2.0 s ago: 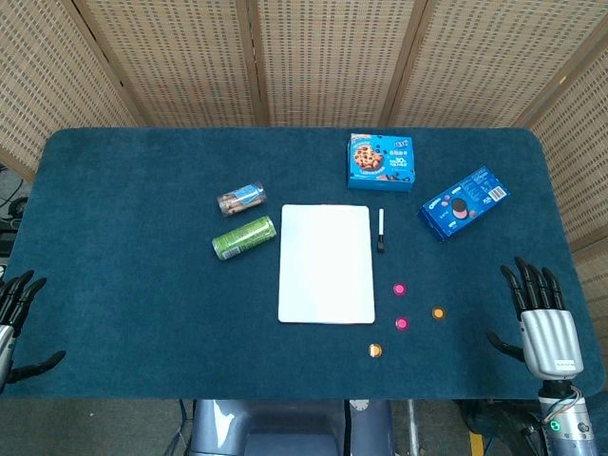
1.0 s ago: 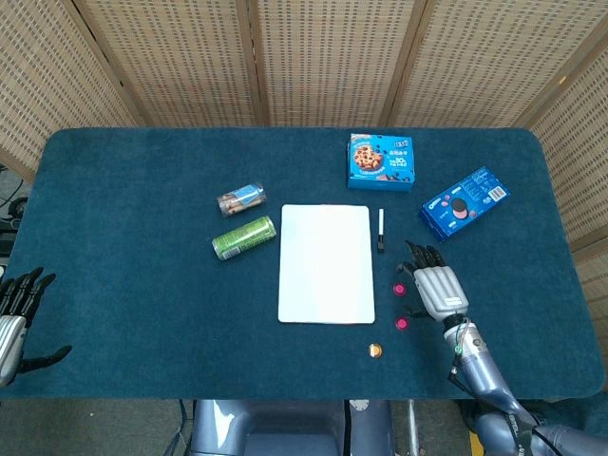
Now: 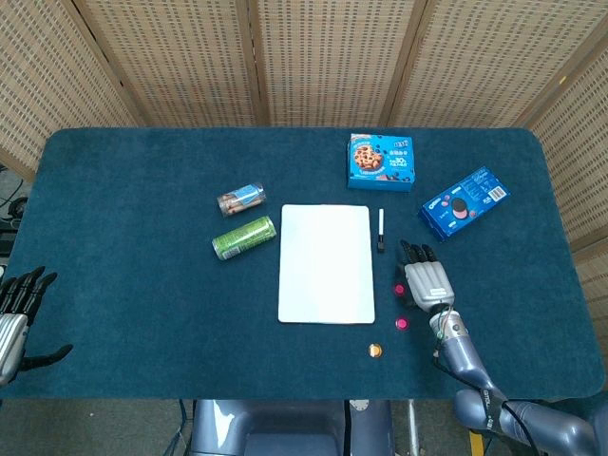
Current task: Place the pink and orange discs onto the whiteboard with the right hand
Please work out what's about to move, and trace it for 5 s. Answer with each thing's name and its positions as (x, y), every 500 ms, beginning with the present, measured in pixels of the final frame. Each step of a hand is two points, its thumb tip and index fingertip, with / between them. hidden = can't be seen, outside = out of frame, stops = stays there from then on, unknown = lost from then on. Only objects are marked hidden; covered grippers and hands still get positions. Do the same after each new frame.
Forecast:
pink disc: (399, 289) (399, 289) (396, 291) (378, 282) (329, 276) (308, 274) stops
left robot hand: (72, 346)/(56, 275) (72, 346)/(56, 275) (72, 346)/(56, 275) (72, 346)/(56, 274) (73, 346)/(58, 274) (71, 344)/(57, 271) (74, 348)/(61, 275) (78, 351)/(67, 278) stops
right robot hand: (398, 296)/(397, 279) (399, 296)/(398, 281) (398, 298)/(397, 283) (380, 290)/(379, 274) (332, 284)/(330, 268) (316, 286)/(305, 240) (365, 300)/(357, 265) (426, 320)/(421, 294) (432, 323)/(427, 301) (434, 321)/(431, 304) (436, 321)/(434, 305)

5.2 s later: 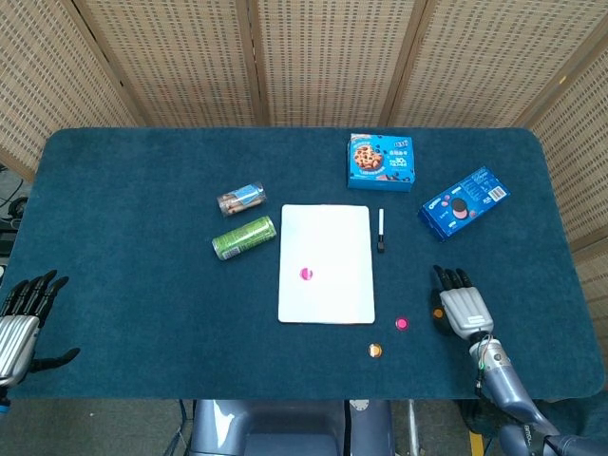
orange disc: (438, 313) (438, 313) (432, 311) (372, 275) (339, 268) stops
right robot hand: (437, 321)/(435, 305) (438, 321)/(437, 306) (432, 319)/(431, 303) (373, 283)/(371, 266) (344, 276)/(335, 244) (376, 308)/(361, 272) (395, 329)/(387, 300) (397, 333)/(391, 309) (397, 333)/(393, 313) (399, 332)/(397, 314) (400, 332)/(398, 316)

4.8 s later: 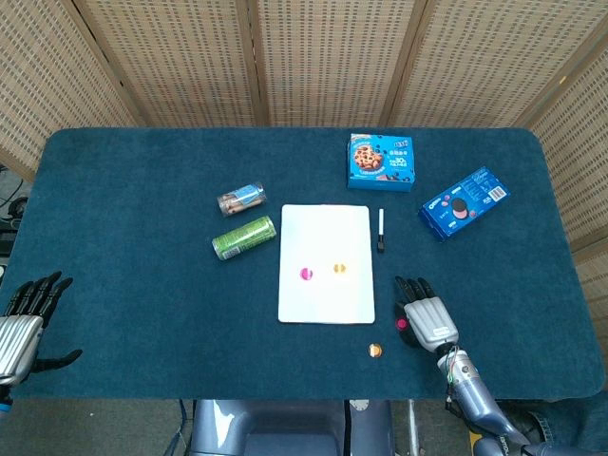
pink disc: (402, 323) (399, 325) (368, 304) (334, 295) (324, 297) stops
right robot hand: (401, 332)/(399, 315) (399, 332)/(397, 317) (369, 313)/(367, 295) (335, 303)/(332, 286) (327, 307)/(317, 275) (361, 335)/(350, 302) (375, 357)/(366, 331) (372, 360)/(364, 336) (373, 359)/(365, 338) (374, 358)/(368, 340) (375, 359)/(370, 342)

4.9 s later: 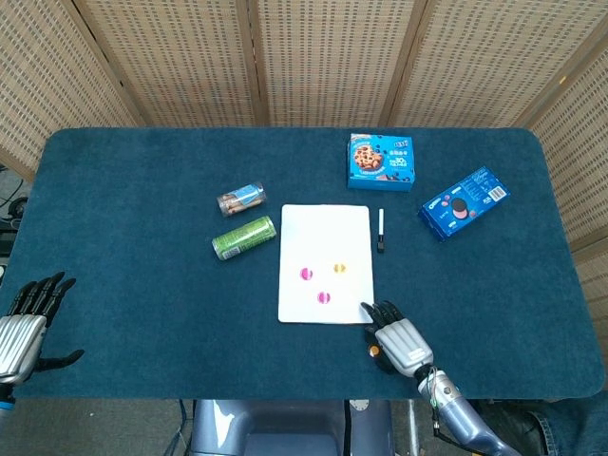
orange disc: (374, 351) (374, 351) (374, 351) (368, 344) (352, 305) (349, 289) (354, 288) (360, 287) stops
right robot hand: (375, 359)/(370, 342) (375, 359)/(371, 343) (375, 359)/(371, 344) (369, 353)/(365, 337) (352, 314)/(348, 297) (350, 298)/(346, 282) (354, 296)/(351, 280) (360, 294)/(358, 279) (362, 294)/(359, 279) (363, 295)/(359, 279) (362, 292)/(357, 272)

